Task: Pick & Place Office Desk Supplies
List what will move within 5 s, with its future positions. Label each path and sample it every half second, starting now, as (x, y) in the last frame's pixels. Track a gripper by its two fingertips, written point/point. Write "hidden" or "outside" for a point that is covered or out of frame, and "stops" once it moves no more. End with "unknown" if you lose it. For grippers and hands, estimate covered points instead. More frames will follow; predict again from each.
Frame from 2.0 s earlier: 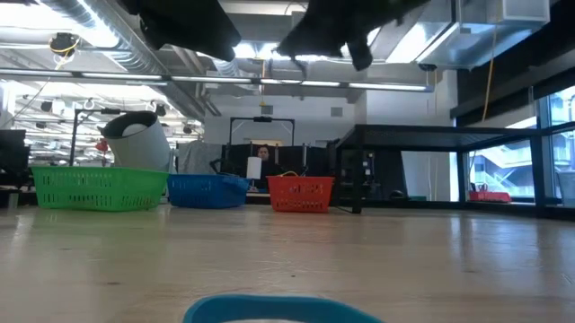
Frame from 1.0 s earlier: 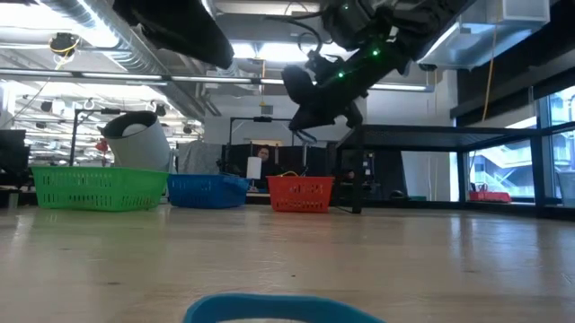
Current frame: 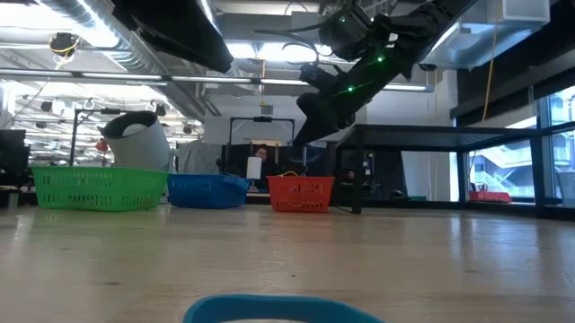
grey cable: (306, 154) (306, 154) (301, 168) hidden hidden hidden hidden hidden hidden hidden hidden
robot's left gripper: (228, 69)/(230, 63) (228, 69)/(230, 63) (228, 69)/(231, 62) (228, 69)/(231, 62) (222, 80)/(219, 67) (178, 199)/(61, 172) (243, 300)/outside outside (262, 287)/(260, 288) outside outside
robot's right gripper: (296, 145)/(296, 145) (295, 147)/(300, 145) (295, 150)/(302, 145) (307, 91)/(314, 90) outside outside outside outside outside outside/(411, 5) outside/(402, 7)

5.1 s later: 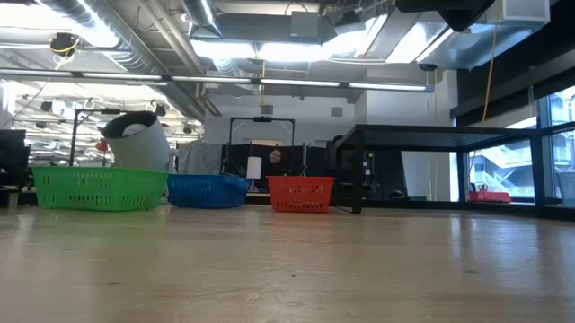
robot's left gripper: outside (291, 45)/(292, 45) (296, 139)/(296, 139) (300, 176)/(300, 176) (297, 170)/(308, 170) (293, 122)/(304, 115) (266, 35)/(274, 21) (210, 19)/(211, 2) (194, 1)/outside (191, 3)/outside (187, 4)/outside
robot's right gripper: outside/(401, 7) outside/(401, 7) outside/(400, 5) outside/(400, 4) outside/(400, 4) outside outside outside (313, 45)/(318, 60) (296, 117)/(307, 118) (282, 151)/(293, 149)

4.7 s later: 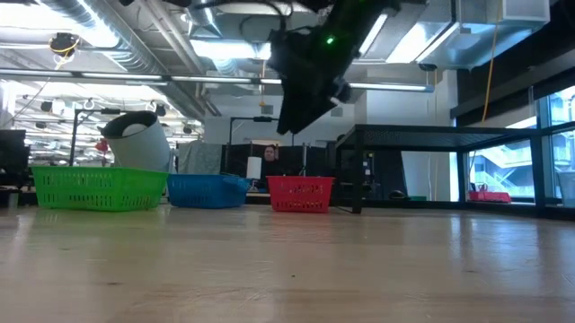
red plastic basket: (300, 194) (300, 194) (301, 194) (303, 194) (298, 184) (335, 130) (393, 66) (431, 84) (469, 102) (477, 110) (479, 114)
robot's right gripper: (283, 132)/(295, 132) (283, 164)/(292, 159) (287, 188)/(294, 180) (290, 196)/(294, 191) (292, 193)/(292, 193) (295, 131)/(295, 131) (411, 46)/(411, 46) (462, 71)/(462, 71) (468, 104)/(468, 104) (471, 117)/(471, 117) (471, 120)/(470, 120)

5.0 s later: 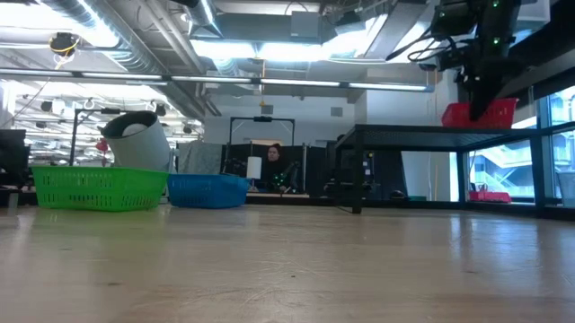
blue plastic basket: (208, 191) (208, 191) (208, 191) (208, 191) (208, 191) (208, 191) (208, 191) (208, 191) (227, 173) (246, 155) (278, 150)
robot's left gripper: (198, 4)/outside (199, 4)/outside (199, 4)/outside (199, 4)/outside (201, 17)/(202, 10) (194, 95)/(194, 103) (210, 157)/(209, 164) (209, 175)/(208, 181) (214, 192)/(213, 194) (249, 166)/(249, 166) (254, 124)/(254, 124)
robot's right gripper: (471, 120)/(470, 120) (473, 120)/(470, 120) (471, 113)/(470, 113) (446, 85)/(454, 87) (404, 65)/(412, 71) (386, 45)/(392, 53) (379, 48)/(385, 55) (378, 50)/(383, 57) (378, 50)/(383, 57) (378, 50)/(383, 57) (381, 40)/(384, 48)

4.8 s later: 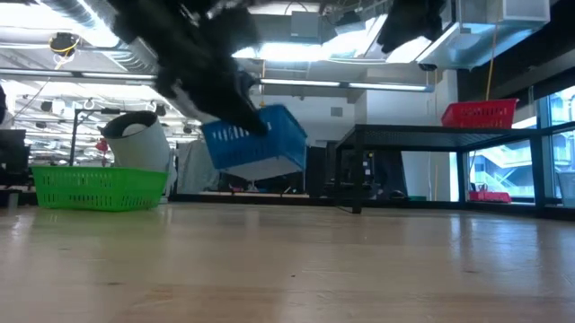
blue plastic basket: (257, 144) (309, 160) (351, 173) (358, 196) (358, 196) (358, 196) (358, 196) (364, 197) (382, 170) (394, 91) (395, 47)
robot's left gripper: (265, 136)/(265, 136) (290, 150)/(290, 150) (383, 160)/(383, 160) (374, 135)/(383, 134) (224, 89)/(223, 85) (168, 108)/(166, 107) (175, 110)/(179, 111) stops
robot's right gripper: (379, 45)/(383, 53) (384, 27)/(387, 38) (396, 4)/(398, 19) (399, 2)/(400, 18) (405, 77)/(396, 84) (354, 139)/(347, 141) (338, 175)/(334, 175) (356, 193)/(352, 193) (381, 176)/(381, 176) (399, 14)/(398, 15) (389, 16)/(388, 16)

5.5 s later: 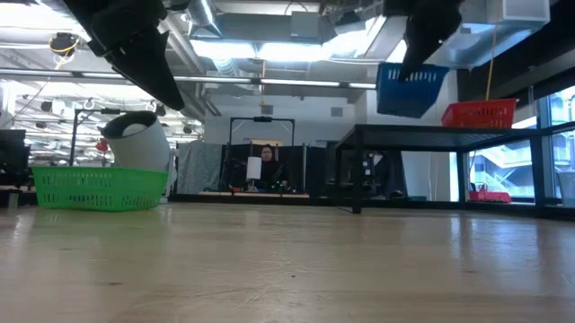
blue plastic basket: (411, 90) (421, 103) (426, 105) (428, 106) (425, 112) stops
robot's left gripper: (177, 106)/(181, 108) (176, 106)/(180, 108) (176, 106)/(180, 108) (177, 106)/(180, 108) (177, 106)/(180, 108) (177, 106)/(180, 108) (177, 106)/(180, 108) (178, 105)/(181, 108) (182, 102)/(186, 104) (104, 136)/(100, 141) (95, 166)/(86, 173)
robot's right gripper: (400, 80)/(400, 80) (414, 99)/(413, 99) (418, 103)/(418, 103) (421, 104)/(421, 104) (417, 116)/(417, 116) (419, 116)/(418, 116) (424, 115)/(419, 112) (429, 105)/(424, 102) (428, 86)/(423, 82) (402, 55)/(401, 55) (394, 23)/(392, 28)

